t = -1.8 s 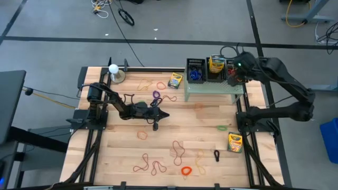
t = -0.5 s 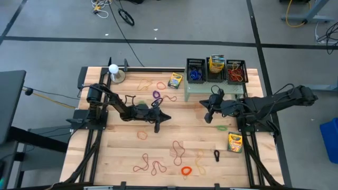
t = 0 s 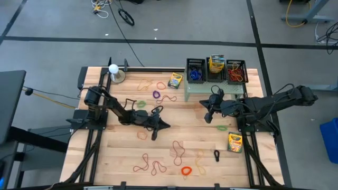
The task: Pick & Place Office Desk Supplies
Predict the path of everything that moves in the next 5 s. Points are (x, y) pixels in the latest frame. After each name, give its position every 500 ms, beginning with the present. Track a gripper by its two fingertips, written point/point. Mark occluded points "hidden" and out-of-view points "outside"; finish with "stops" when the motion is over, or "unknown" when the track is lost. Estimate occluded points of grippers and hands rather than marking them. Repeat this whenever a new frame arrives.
red rubber band: (142, 163) (142, 163) (142, 163) (142, 163) (142, 163) (142, 163) (142, 163) (142, 163) (147, 159) (153, 151) (157, 145)
robot's left gripper: (170, 126)/(170, 127) (161, 136)/(161, 136) (151, 147)/(151, 148) (142, 156)/(142, 156) (147, 154)/(147, 159) (146, 157)/(146, 164) (143, 156)/(142, 161) (143, 157)/(143, 158) (147, 154)/(147, 154) (156, 143)/(156, 143) (159, 147)/(159, 147)

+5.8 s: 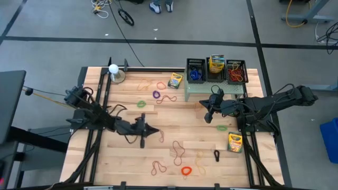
red rubber band: (162, 136) (159, 126) (161, 123) (163, 126) (172, 123) (178, 123) (179, 127) (180, 123) stops
robot's left gripper: (159, 131)/(159, 131) (158, 123)/(158, 123) (159, 122)/(159, 122) (165, 120)/(165, 120) (174, 122)/(174, 123) (178, 122)/(178, 123) stops
robot's right gripper: (199, 102)/(200, 101) (199, 102)/(200, 101) (199, 102)/(200, 101) (199, 102)/(200, 101) (200, 100)/(200, 100) (200, 100)/(200, 100) (195, 105)/(195, 105) (187, 118)/(188, 117) (183, 127)/(185, 122) (179, 131)/(181, 124) (178, 126)/(178, 125)

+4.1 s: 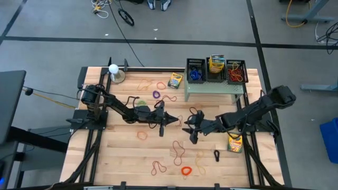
red rubber band: (180, 121) (179, 122) (179, 124) (197, 108) (227, 81) (231, 78) (233, 75) (234, 74) (234, 74) hidden hidden
robot's left gripper: (178, 119)/(178, 120) (178, 121)/(178, 121) (178, 120)/(178, 122) (171, 118)/(170, 125) (167, 120)/(167, 126) stops
robot's right gripper: (182, 129)/(184, 123) (178, 131)/(180, 124) (178, 126)/(178, 125) (190, 115)/(190, 115) (224, 78)/(225, 78) (244, 61)/(244, 61) (251, 56)/(252, 56) (240, 60)/(241, 60) (237, 69)/(242, 67) (237, 69)/(246, 67) (230, 69)/(234, 67)

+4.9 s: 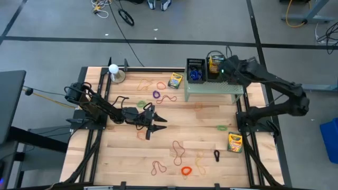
black hair tie: (217, 155) (217, 155) (217, 155) (217, 155) hidden hidden hidden hidden hidden (195, 69) (195, 69)
robot's left gripper: (167, 122)/(166, 127) (166, 126)/(166, 128) (166, 127)/(166, 128) (166, 127)/(165, 128) (166, 127)/(165, 128) (165, 127)/(165, 128) (167, 121)/(167, 122) (158, 112)/(158, 112) stops
robot's right gripper: (233, 67)/(241, 63) (212, 98)/(212, 97) (203, 130)/(204, 129) (215, 147)/(216, 143) (217, 155)/(219, 150) (219, 152)/(220, 150) (212, 145)/(212, 145) (197, 98)/(197, 97) (199, 66)/(200, 65) (198, 66)/(201, 63) (201, 74)/(202, 72)

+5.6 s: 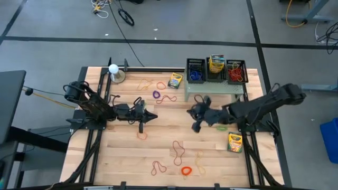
red rubber band: (166, 99) (166, 99) (166, 99) (166, 99) (166, 99) (166, 99) (168, 100) (168, 106) (169, 114) (169, 122) (169, 125)
robot's left gripper: (158, 116)/(158, 117) (163, 116)/(163, 116) (164, 123)/(164, 125) (159, 112)/(160, 115) (161, 97)/(164, 100) (162, 96)/(165, 100) (164, 99)/(164, 99) (166, 108)/(166, 108) (170, 118)/(170, 118) (171, 120)/(171, 121) (170, 122)/(171, 123)
robot's right gripper: (188, 111)/(188, 110) (187, 122)/(187, 122) (188, 124)/(188, 124) (188, 124)/(188, 123) (188, 122)/(188, 121) (187, 118)/(188, 118) (187, 119)/(188, 118) (187, 118)/(187, 117) (177, 126)/(178, 120) (171, 123)/(172, 119) (172, 123)/(172, 122)

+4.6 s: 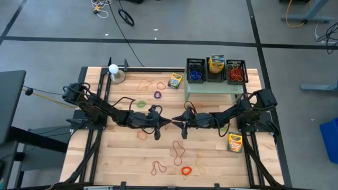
red rubber band: (169, 124) (170, 125) (171, 130) (171, 130) hidden hidden hidden hidden hidden hidden (234, 73)
robot's left gripper: (171, 121)/(171, 121) (169, 122)/(170, 124) (162, 119)/(163, 124) (154, 119)/(154, 122) stops
robot's right gripper: (171, 122)/(172, 119) (172, 123)/(172, 123) (174, 124)/(174, 124) (169, 129)/(170, 125) (173, 125)/(173, 125) (209, 91)/(209, 91) (238, 64)/(238, 64) (241, 68)/(242, 67) (237, 68)/(244, 66) (231, 70)/(232, 70) (212, 92)/(212, 92)

